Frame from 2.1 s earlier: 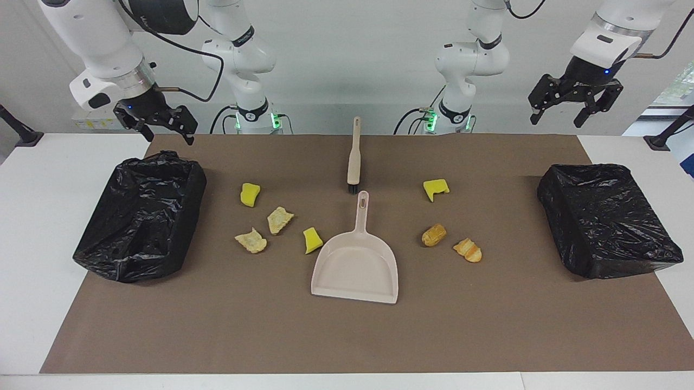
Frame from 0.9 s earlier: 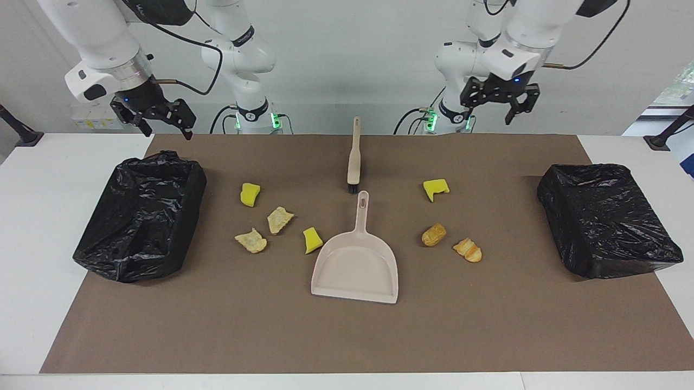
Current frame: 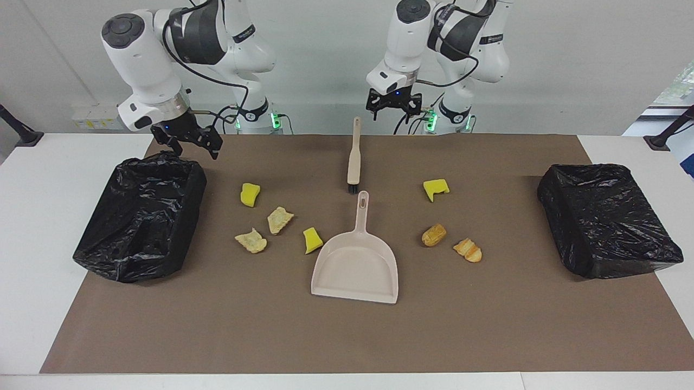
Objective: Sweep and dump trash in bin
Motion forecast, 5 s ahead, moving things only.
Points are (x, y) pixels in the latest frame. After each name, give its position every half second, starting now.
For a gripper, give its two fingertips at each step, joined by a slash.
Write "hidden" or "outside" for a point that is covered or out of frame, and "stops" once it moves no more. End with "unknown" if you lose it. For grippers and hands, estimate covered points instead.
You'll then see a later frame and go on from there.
beige hand brush: (355, 158) (355, 158) (355, 158) (355, 158) (357, 159) (380, 163) (423, 171) (468, 193) (506, 228) (516, 262) (483, 238)
striped croissant piece: (467, 250) (467, 250) (467, 250) (467, 250) (467, 250) (467, 250) (467, 250) (467, 250) (467, 250) (467, 250) (456, 241)
robot's left gripper: (368, 118)/(397, 120) (349, 115)/(374, 117) (347, 126)/(371, 128) (353, 130)/(364, 131) (356, 130)/(363, 131) (384, 131)/(391, 132) (434, 138)/(442, 139) (487, 168)/(496, 169) (509, 210)/(519, 211) (512, 221)/(521, 223) (486, 198)/(494, 200)
robot's right gripper: (188, 157)/(220, 161) (233, 184)/(262, 191) (286, 202)/(312, 211) (328, 204)/(356, 213) (326, 208)/(355, 216) (324, 209)/(353, 218) (339, 202)/(368, 208) (344, 199)/(372, 205) (345, 205)/(372, 210) (350, 208)/(370, 212) (353, 212)/(363, 214)

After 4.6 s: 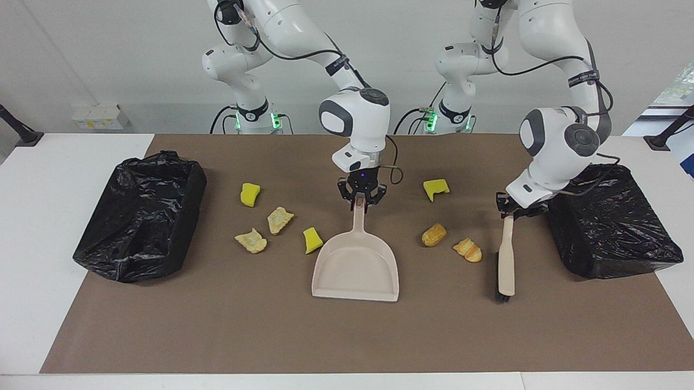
beige dustpan: (356, 260) (346, 265) (340, 257) (336, 245) (334, 226) (339, 215) (347, 219) (352, 224) stops
beige hand brush: (505, 260) (473, 229) (472, 201) (476, 184) (475, 173) (461, 170) (450, 184) (445, 202) (430, 207) (399, 201) (383, 179)
notched yellow sponge piece: (436, 188) (436, 188) (436, 188) (436, 188) (436, 188) (436, 188) (430, 192) (422, 197) (413, 196) (403, 193) (403, 193)
brown bread roll: (434, 235) (431, 234) (424, 233) (421, 232) (421, 232) (421, 232) (421, 232) (417, 232) (405, 235) (391, 242) (389, 245)
striped croissant piece: (467, 250) (451, 237) (442, 230) (438, 226) (438, 226) (438, 226) (438, 226) (435, 227) (419, 227) (392, 224) (388, 214)
robot's left gripper: (505, 217)/(514, 219) (479, 189)/(488, 192) (473, 160)/(481, 162) (472, 139)/(480, 138) (447, 134)/(454, 131) (422, 146)/(427, 141) (416, 164)/(420, 159) (418, 175)/(423, 172) (417, 174)/(424, 172) (383, 165)/(390, 164) (364, 146)/(372, 146)
robot's right gripper: (351, 209)/(367, 212) (351, 213)/(361, 215) (324, 205)/(335, 205) (298, 191)/(306, 187) (289, 196)/(292, 188) (292, 203)/(293, 195) (300, 213)/(301, 205) (303, 212)/(306, 204) (304, 212)/(307, 203) (309, 210)/(311, 201) (309, 208)/(312, 200)

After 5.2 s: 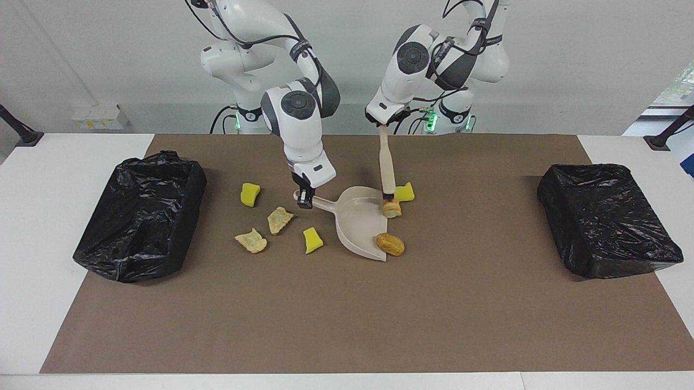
beige dustpan: (356, 220) (356, 220) (352, 210) (351, 207) (351, 208) (349, 209) (346, 212) (347, 213) (344, 213) (337, 214) (333, 215)
beige hand brush: (386, 167) (403, 156) (411, 162) (410, 168) (380, 174) (373, 180) (402, 208) (406, 230) (383, 211) (361, 195) (367, 194)
notched yellow sponge piece: (403, 193) (404, 191) (404, 191) (404, 191) (365, 195) (352, 197) (383, 209) (386, 210) (378, 205) (361, 196) (355, 201)
brown bread roll: (389, 244) (389, 244) (392, 239) (393, 238) (393, 238) (392, 238) (390, 238) (387, 237) (369, 232) (354, 234) (351, 234)
striped croissant piece: (391, 209) (400, 206) (400, 206) (400, 206) (372, 216) (358, 220) (354, 223) (354, 224) (351, 222) (340, 222) (336, 222)
robot's left gripper: (376, 127)/(384, 127) (391, 114)/(398, 111) (382, 136)/(387, 132) (374, 155)/(380, 152) (357, 145)/(364, 144) (371, 147)/(379, 148) (416, 182)/(424, 183) (408, 191)/(416, 193) (378, 172)/(386, 172) (352, 155)/(360, 155) (351, 155)/(360, 155)
robot's right gripper: (309, 208)/(311, 200) (308, 208)/(311, 199) (305, 205)/(306, 196) (305, 205)/(305, 196) (304, 203)/(305, 195) (301, 202)/(302, 194) (297, 203)/(299, 195) (299, 203)/(301, 194) (297, 201)/(299, 193) (287, 205)/(289, 197) (284, 208)/(286, 199)

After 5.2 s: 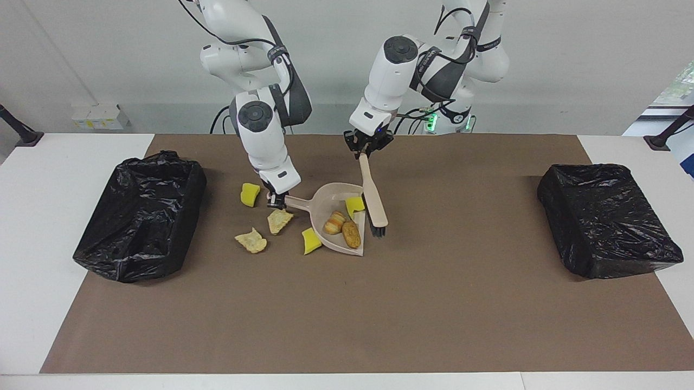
beige dustpan: (332, 216) (322, 212) (281, 204) (234, 195) (169, 185) (125, 178) (110, 177) (106, 175) (109, 175) (146, 185) (224, 209)
beige hand brush: (373, 196) (383, 189) (373, 169) (364, 152) (357, 146) stops
notched yellow sponge piece: (355, 205) (347, 202) (307, 194) (262, 185) (200, 177) (167, 179) (161, 188) (157, 192) stops
brown bread roll: (351, 234) (339, 232) (296, 224) (248, 217) (182, 207) (136, 201) (139, 208) (156, 217) (161, 227) (163, 234) (163, 234)
striped croissant piece: (335, 222) (324, 219) (282, 212) (235, 205) (172, 195) (127, 188) (124, 190) (140, 195) (155, 205) (167, 213) (167, 213)
robot's left gripper: (357, 157)/(365, 156) (386, 150)/(394, 149) (373, 135)/(381, 134) (351, 118)/(358, 117) (342, 117)/(349, 116) (344, 119)/(350, 118) (344, 121)/(351, 120) (342, 123)/(360, 122) (361, 130)/(387, 129) (424, 156)/(453, 156) (473, 153)/(508, 155)
robot's right gripper: (284, 208)/(286, 199) (280, 204)/(282, 195) (241, 200)/(243, 191) (181, 193)/(186, 184) (109, 178)/(115, 169) (48, 157)/(55, 148) (37, 157)/(44, 148) (26, 146)/(34, 136) (37, 142)/(46, 133) (113, 155)/(124, 147) (201, 159)/(213, 154)

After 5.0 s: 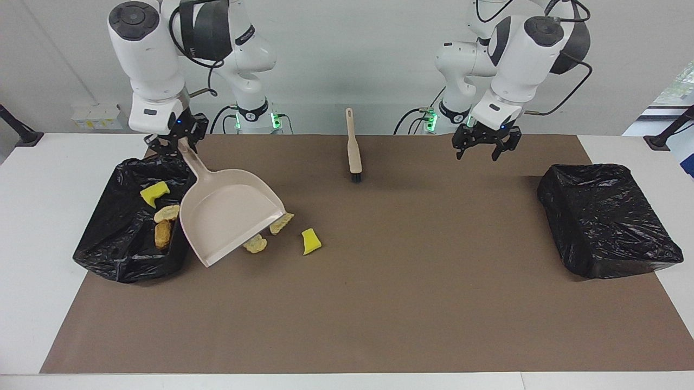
beige dustpan: (226, 209) (286, 227) (333, 234) (369, 239) stops
robot's left gripper: (474, 153)/(509, 155) (512, 131)/(551, 132) (515, 133)/(556, 135) (520, 133)/(561, 135) (520, 129)/(561, 130) (521, 120)/(562, 122) (524, 124)/(565, 125) (520, 130)/(560, 131) (512, 136)/(550, 137) (499, 141)/(537, 144) (494, 145)/(532, 148)
robot's right gripper: (203, 159)/(215, 154) (276, 172)/(288, 170) (335, 188)/(346, 188) (362, 190)/(372, 190) (347, 176)/(373, 176) (338, 145)/(365, 143) (334, 129)/(359, 126) (339, 131)/(363, 129) (343, 130)/(358, 130) (350, 127)/(364, 127) (348, 133)/(362, 135)

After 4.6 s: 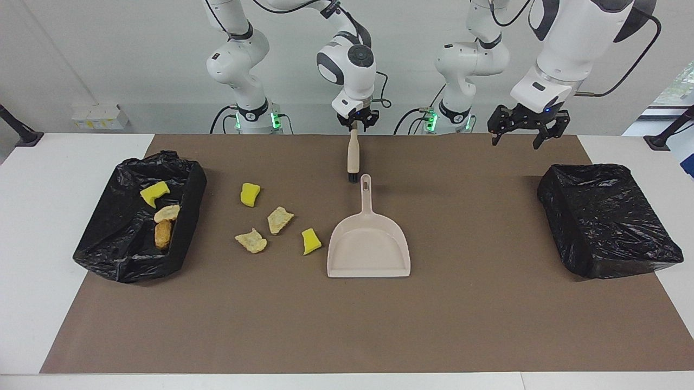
beige dustpan: (369, 239) (369, 239) (369, 239) (369, 239) (369, 239) (369, 239) (368, 239) (363, 237) (368, 223) (371, 209) (375, 201)
beige hand brush: (354, 149) (354, 149) (347, 148) (325, 153) (297, 162) (256, 189) (233, 213) (239, 222) (268, 218) (281, 217) (290, 215)
pale bread scrap: (280, 220) (280, 220) (280, 220) (280, 220) (280, 220) (280, 220) (280, 220) (280, 220) (288, 216) (298, 214) (308, 212)
pale bread scrap: (252, 242) (252, 242) (252, 242) (252, 242) (252, 242) (252, 242) (252, 242) (253, 245) (280, 240) (291, 238) (299, 236)
robot's left gripper: (496, 143)/(534, 146) (490, 147)/(528, 150) (453, 163)/(488, 166) (438, 167)/(472, 171) (381, 171)/(412, 174) (353, 186)/(381, 188) (356, 192)/(380, 193) (369, 190)/(378, 192) (387, 175)/(396, 179) (405, 169)/(412, 175) (415, 168)/(421, 175)
robot's right gripper: (350, 130)/(364, 130) (349, 132)/(362, 134) (348, 129)/(355, 130) (334, 130)/(341, 131) (290, 139)/(298, 141) (251, 162)/(259, 164) (232, 180)/(241, 181) (233, 194)/(241, 195) (266, 188)/(274, 188) (284, 186)/(292, 186) (291, 184)/(299, 185)

